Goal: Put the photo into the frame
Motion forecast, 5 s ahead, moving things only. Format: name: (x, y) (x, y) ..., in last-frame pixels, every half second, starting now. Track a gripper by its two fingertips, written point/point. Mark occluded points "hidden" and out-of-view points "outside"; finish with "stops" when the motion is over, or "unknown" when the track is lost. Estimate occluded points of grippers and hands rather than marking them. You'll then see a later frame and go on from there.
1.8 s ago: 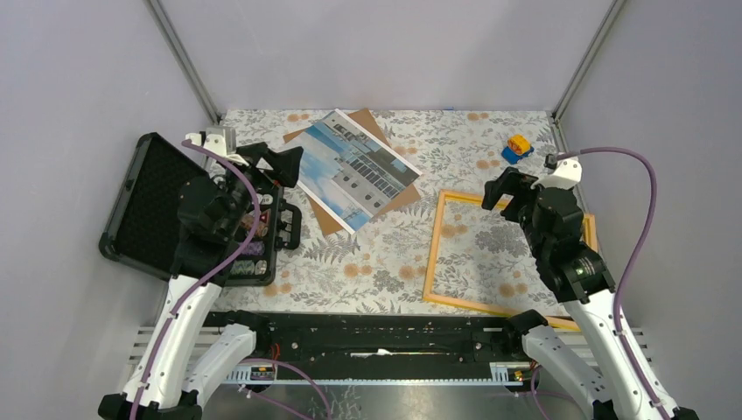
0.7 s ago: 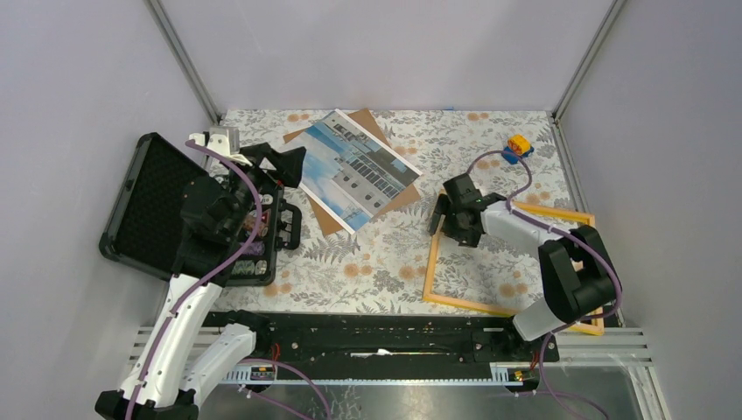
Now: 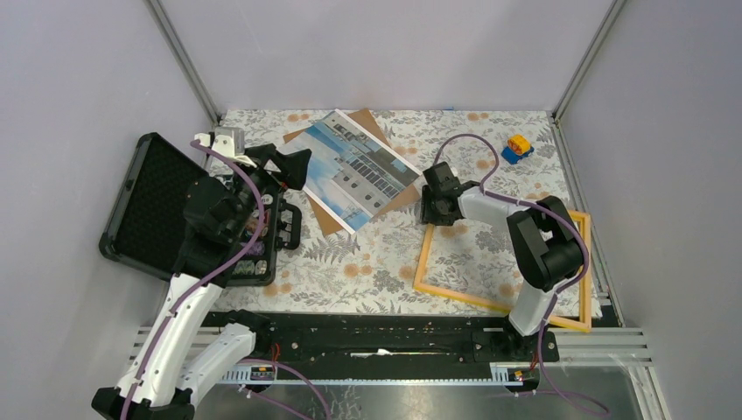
robot's left gripper: (274, 144)/(308, 148) (276, 144)/(310, 148) (276, 144)/(311, 149) (277, 145)/(312, 149) (282, 146)/(317, 151) (286, 147)/(320, 154) (285, 147)/(320, 153) (286, 147)/(320, 153) (286, 147)/(321, 154) (309, 156)/(341, 160) (348, 210)/(374, 203)
robot's right gripper: (423, 222)/(436, 223) (422, 221)/(433, 220) (418, 221)/(432, 219) (409, 202)/(433, 206) (380, 209)/(395, 223) (385, 202)/(397, 218) (392, 190)/(400, 205) (397, 188)/(413, 205) (421, 146)/(443, 156) (413, 162)/(434, 169) (420, 158)/(435, 168)

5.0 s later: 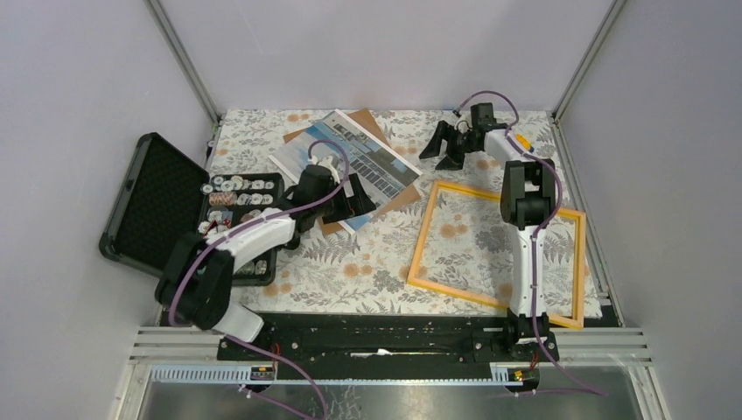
robot's left gripper: (349, 213)/(374, 206) (353, 223)/(377, 212) (355, 222)/(378, 211) (355, 221)/(378, 211) (355, 221)/(378, 211) (353, 219)/(376, 210) (315, 153)/(337, 146) (293, 149)/(311, 137) (312, 155)/(319, 149) (327, 163)/(325, 158) (323, 164)/(322, 160)
robot's right gripper: (420, 158)/(435, 168) (418, 161)/(429, 171) (417, 160)/(426, 172) (416, 157)/(424, 169) (411, 168)/(413, 175) (409, 171)/(409, 171) (421, 156)/(421, 156) (424, 164)/(424, 164) (426, 171)/(426, 171) (427, 170)/(427, 170) (444, 170)/(444, 170)

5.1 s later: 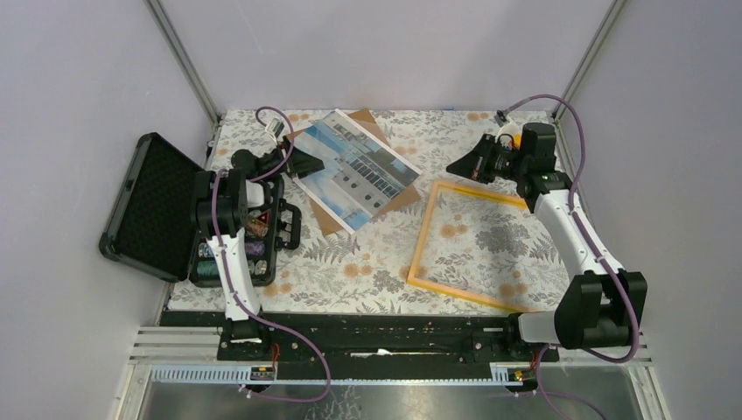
robot's left gripper: (324, 164)/(322, 160) (328, 163)/(327, 161) (327, 162)/(327, 162) (346, 182)/(346, 182) (350, 203)/(350, 203) (363, 202)/(363, 202) (361, 208)/(361, 208) (365, 207)/(365, 207) (379, 205)/(379, 205) (394, 207)/(394, 207) (410, 212)/(410, 212)
robot's right gripper: (448, 168)/(448, 168) (458, 164)/(458, 164) (459, 168)/(461, 169) (468, 187)/(481, 200) (480, 191)/(498, 204) (483, 179)/(503, 193) (480, 184)/(499, 198) (479, 186)/(497, 200) stops

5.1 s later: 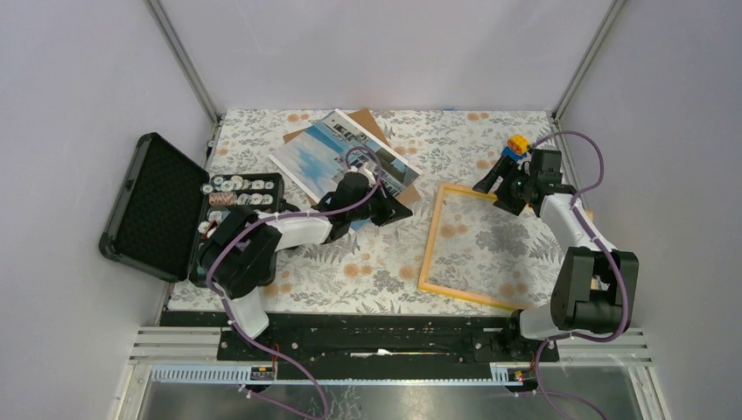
robot's left gripper: (411, 212)/(411, 212) (430, 221)/(430, 221) (445, 224)/(445, 224) (454, 229)/(454, 229) (458, 232)/(459, 231) (446, 236)/(466, 233) (413, 229)/(442, 230) (383, 226)/(408, 225) (380, 240)/(403, 238) (376, 234)/(400, 233) (386, 241)/(411, 242)
robot's right gripper: (474, 188)/(493, 202) (470, 189)/(489, 203) (470, 188)/(489, 203) (470, 188)/(489, 203) (469, 188)/(489, 203) (467, 189)/(487, 203) (456, 197)/(477, 210) (426, 207)/(448, 216) (414, 215)/(433, 222) (403, 216)/(422, 222) (421, 198)/(448, 206)

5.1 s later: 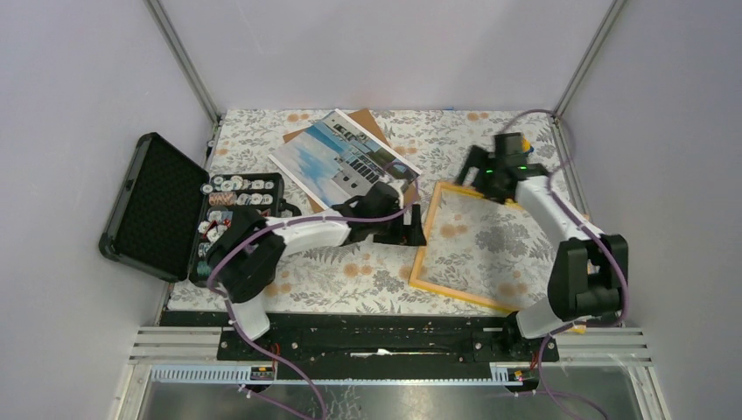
yellow wooden picture frame: (506, 253) (506, 253) (506, 253) (506, 253) (503, 252) (490, 245) (481, 241) stops
robot's left gripper: (399, 241)/(426, 243) (402, 250)/(429, 253) (400, 250)/(426, 248) (401, 248)/(427, 246) (400, 245)/(426, 244) (397, 234)/(423, 233) (399, 233)/(422, 232) (401, 232)/(424, 233) (405, 227)/(430, 228) (408, 228)/(433, 228) (424, 231)/(448, 229)
robot's right gripper: (456, 183)/(483, 195) (564, 211)/(587, 237) (565, 230)/(588, 255) (571, 231)/(593, 256) (568, 237)/(591, 261) (547, 220)/(567, 245) (544, 215)/(562, 240) stops

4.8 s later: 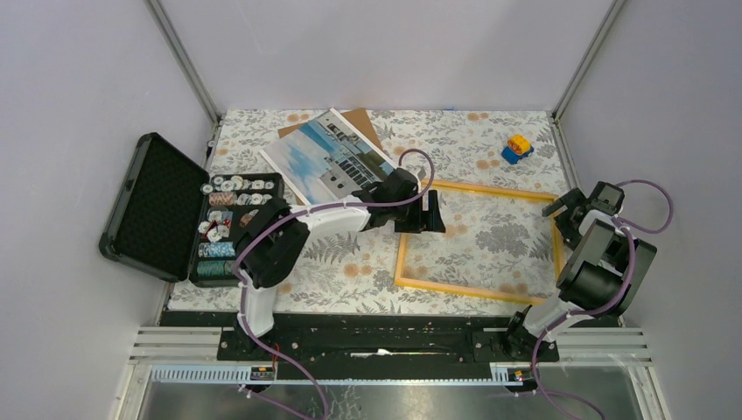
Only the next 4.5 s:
robot's left gripper: (421, 230)/(444, 229) (399, 217)/(425, 215) (367, 208)/(392, 204) (379, 235)/(401, 230) (385, 248)/(407, 245) (364, 237)/(385, 227) (351, 222)/(368, 209) (347, 218)/(363, 204) (346, 217)/(362, 202) (372, 240)/(386, 226)
robot's right gripper: (544, 214)/(562, 238) (543, 216)/(563, 240) (540, 199)/(567, 220) (523, 204)/(550, 224) (540, 234)/(559, 255) (450, 221)/(477, 226) (408, 279)/(422, 268) (410, 286)/(417, 276) (413, 286)/(417, 280) (414, 279)/(417, 273)

